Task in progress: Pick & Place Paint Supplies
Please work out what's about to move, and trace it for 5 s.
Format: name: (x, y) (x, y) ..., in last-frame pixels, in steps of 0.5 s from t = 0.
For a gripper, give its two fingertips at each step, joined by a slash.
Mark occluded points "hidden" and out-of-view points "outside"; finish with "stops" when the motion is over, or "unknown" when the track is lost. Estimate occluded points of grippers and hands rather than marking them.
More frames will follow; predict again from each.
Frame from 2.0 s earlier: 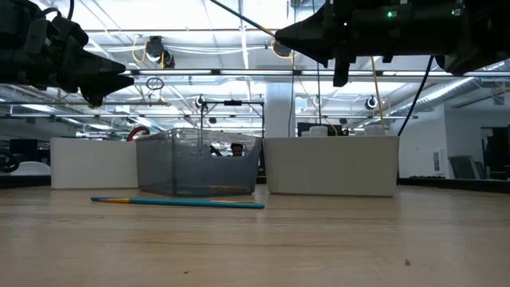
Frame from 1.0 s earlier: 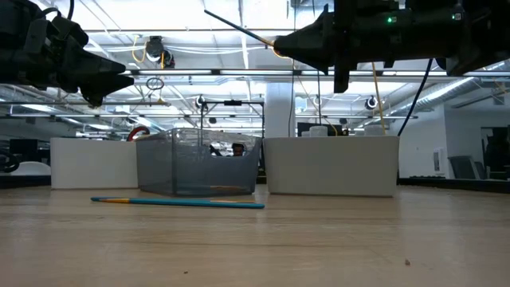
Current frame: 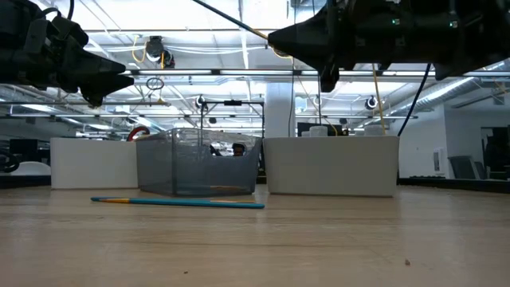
thin dark teal paintbrush: (227, 17) hidden hidden hidden hidden hidden (244, 14) (235, 71) (227, 128) (216, 173) (212, 188)
robot's right gripper: (268, 53)/(268, 53) (273, 29)/(273, 29) outside outside outside outside (264, 51)/(264, 51) (245, 101)/(245, 101) (246, 132)/(246, 132) (224, 113)/(233, 122) (220, 149)/(225, 156)

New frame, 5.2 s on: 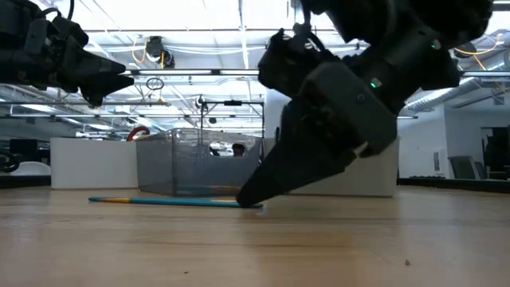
teal paintbrush with pointed tip: (179, 203) (187, 203) (182, 205) (190, 162) hidden hidden hidden hidden hidden hidden hidden
robot's right gripper: (237, 220)/(241, 214) (255, 236)/(256, 232) (264, 241)/(264, 241) (253, 151)/(253, 151) (313, 28)/(313, 28) outside outside outside outside outside (333, 23)/(333, 23)

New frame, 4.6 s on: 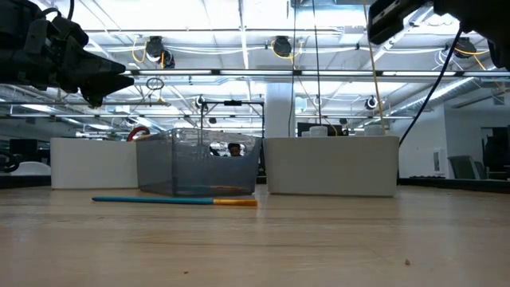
teal paintbrush with pointed tip: hidden hidden (233, 96) (216, 163) (210, 191) stops
teal paintbrush with flat orange tip: (175, 201) (175, 201) (175, 201) (175, 201) (175, 201) (175, 201) (167, 201) (154, 202) (166, 199) (153, 91) (207, 41)
robot's right gripper: outside (323, 42)/(323, 42) (255, 107)/(255, 107) (237, 137)/(239, 137) (216, 99)/(224, 109) (234, 122)/(238, 129) (229, 232)/(236, 222) (244, 243)/(245, 240) (242, 228)/(242, 228) (228, 113)/(228, 113) (271, 69)/(271, 69)

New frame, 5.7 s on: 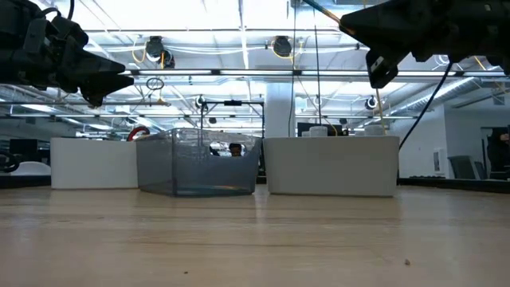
teal paintbrush with flat orange tip: (309, 2) hidden hidden hidden hidden hidden hidden hidden hidden (209, 124) (209, 142)
robot's right gripper: (337, 38)/(337, 38) outside outside outside outside outside outside (241, 100)/(241, 100) (245, 113)/(245, 113) (243, 133)/(243, 133) (233, 143)/(234, 143)

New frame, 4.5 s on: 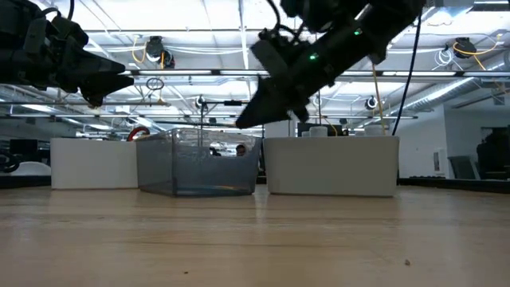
teal paintbrush with flat orange tip: (209, 124) (209, 142) (212, 187) stops
robot's right gripper: (243, 133)/(243, 133) (233, 143)/(234, 143) (234, 121)/(243, 127) (362, 62)/(353, 74) (397, 83)/(389, 92) (405, 81)/(394, 89) stops

